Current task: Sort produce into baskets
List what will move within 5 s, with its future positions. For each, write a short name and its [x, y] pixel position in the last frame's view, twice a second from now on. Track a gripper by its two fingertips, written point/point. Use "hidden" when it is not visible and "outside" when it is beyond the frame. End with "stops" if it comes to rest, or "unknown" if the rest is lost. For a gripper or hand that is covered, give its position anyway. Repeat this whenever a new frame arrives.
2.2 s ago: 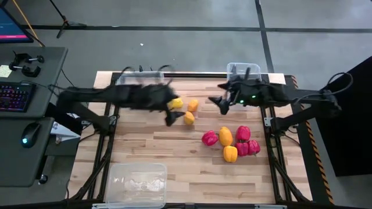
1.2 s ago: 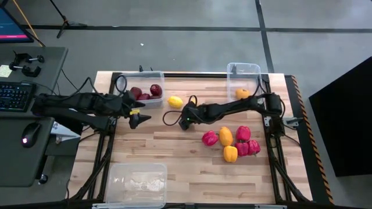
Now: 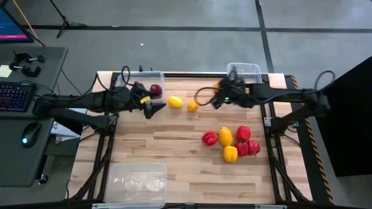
orange fruit: [219, 88] [241, 86] [246, 84] [238, 93] [234, 97] hidden hidden hidden hidden hidden [234, 97]
robot's left gripper: [159, 94]/[166, 104] [163, 93]/[169, 103] [164, 92]/[170, 102] [163, 82]/[167, 95] [161, 77]/[165, 91] [160, 78]/[164, 92] [161, 79]/[164, 94] [161, 79]/[164, 94] [160, 76]/[165, 91] stops
robot's right gripper: [216, 91]/[223, 85] [246, 86]/[253, 88] [240, 83]/[248, 84] [235, 71]/[246, 74] [196, 93]/[206, 92] [185, 101]/[198, 101] [187, 104]/[200, 105] [190, 104]/[198, 103] [225, 80]/[233, 78] [241, 88]/[250, 87] [243, 86]/[252, 84]

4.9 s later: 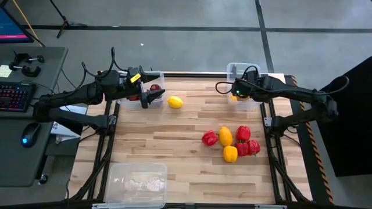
oval yellow-orange fruit: [226, 136] [226, 136] [226, 136] [226, 136] hidden [237, 97] [239, 94] [242, 91] [242, 91] [240, 92] [239, 92]
robot's left gripper: [159, 76]/[165, 90] [159, 76]/[165, 89] [159, 77]/[165, 90] [159, 77]/[165, 90] [159, 77]/[165, 90] [159, 77]/[165, 90] [160, 77]/[166, 90] [160, 78]/[166, 90] [161, 79]/[166, 90] [162, 81]/[166, 93] [165, 86]/[172, 97]
robot's right gripper: [243, 85]/[252, 84] [240, 83]/[254, 81] [223, 118]/[235, 114] [221, 138]/[233, 134] [219, 142]/[230, 137] [227, 108]/[237, 105] [241, 90]/[253, 89] [243, 84]/[255, 82] [241, 85]/[253, 84] [239, 85]/[254, 83] [238, 86]/[252, 85]

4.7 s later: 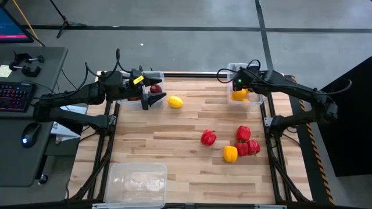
yellow lemon: [175, 102] [175, 102] [175, 102] [175, 102] [176, 101] [197, 91] [223, 87] [232, 88] [235, 88] [236, 88] [237, 96]
robot's left gripper: [162, 81]/[166, 93] [170, 90]/[175, 104] [177, 94]/[177, 108] [177, 95]/[176, 108] [176, 97]/[175, 109] [198, 89]/[200, 98] [228, 83]/[230, 92] [238, 79]/[242, 88] [238, 83]/[242, 91] [236, 80]/[242, 91] [227, 79]/[232, 91]
robot's right gripper: [240, 83]/[255, 82] [235, 86]/[249, 85] [231, 88]/[245, 86] [229, 89]/[242, 87] [229, 89]/[242, 87] [237, 83]/[250, 81] [244, 76]/[256, 77] [237, 78]/[249, 78] [241, 73]/[253, 74] [240, 73]/[253, 73] [239, 75]/[251, 74]

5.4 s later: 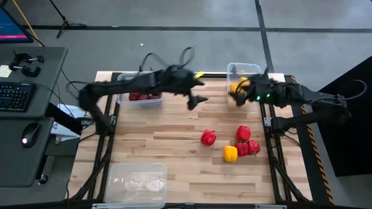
yellow bell pepper: [230, 154] hidden hidden hidden [209, 140] [179, 147] [155, 161] [152, 170] [144, 180] [135, 191] [152, 190]
robot's left gripper: [205, 85]/[208, 99] [170, 93]/[173, 105] [162, 88]/[163, 102] [159, 87]/[160, 102] [131, 72]/[129, 88] [113, 73]/[104, 88] [118, 74]/[106, 84] [138, 83]/[130, 90] [139, 83]/[131, 90] [140, 83]/[132, 91] [160, 93]/[159, 103]
robot's right gripper: [228, 92]/[238, 87] [222, 147]/[232, 142] [224, 155]/[238, 152] [223, 156]/[237, 154] [223, 152]/[232, 149] [172, 154]/[177, 146] [152, 175]/[154, 166] [153, 171]/[158, 161] [152, 180]/[155, 167] [152, 173]/[155, 158] [181, 156]/[189, 144]

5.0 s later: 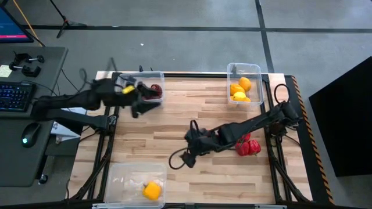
yellow bell pepper: [152, 190] [146, 189] [147, 189] [147, 189] [147, 189] [147, 189] [146, 189] [146, 184] [146, 182] [143, 181] [141, 181]
red bell pepper: hidden [208, 138] [209, 136] [203, 138] [176, 147] [151, 166] [141, 178] [138, 183] [159, 189] [160, 182] [160, 180]
robot's left gripper: [160, 93]/[159, 103] [170, 102]/[172, 114] [169, 100]/[172, 111] [167, 94]/[167, 105] [140, 82]/[133, 96] [141, 92]/[130, 105] [137, 91]/[123, 103] [139, 91]/[125, 102] [139, 91]/[126, 102] [141, 88]/[131, 101] [161, 95]/[158, 108]
robot's right gripper: [181, 156]/[189, 144] [203, 136]/[217, 138] [207, 133]/[220, 136] [205, 139]/[216, 138] [172, 151]/[179, 143] [141, 174]/[146, 162] [135, 184]/[140, 173] [133, 192]/[136, 177] [136, 190]/[139, 173] [191, 136]/[204, 124] [232, 133]/[248, 135]

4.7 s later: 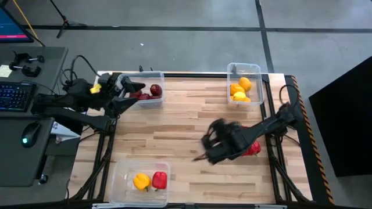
red bell pepper: [243, 134] [243, 134] [243, 134] [243, 134] [239, 132] [231, 129] [207, 131] [166, 149] [146, 173] [150, 187] [156, 191]
robot's left gripper: [145, 86]/[139, 99] [169, 98]/[167, 111] [173, 98]/[172, 110] [173, 96]/[172, 107] [173, 94]/[172, 105] [158, 82]/[152, 94] [124, 77]/[113, 92] [132, 79]/[121, 91] [133, 80]/[122, 91] [138, 81]/[128, 92] [139, 79]/[130, 90]
robot's right gripper: [205, 134]/[219, 126] [237, 128]/[252, 131] [239, 132]/[254, 133] [238, 132]/[253, 133] [237, 132]/[251, 133] [235, 131]/[245, 133] [207, 118]/[213, 117] [153, 153]/[158, 146] [141, 179]/[144, 168] [142, 188]/[143, 171] [154, 170]/[156, 153]

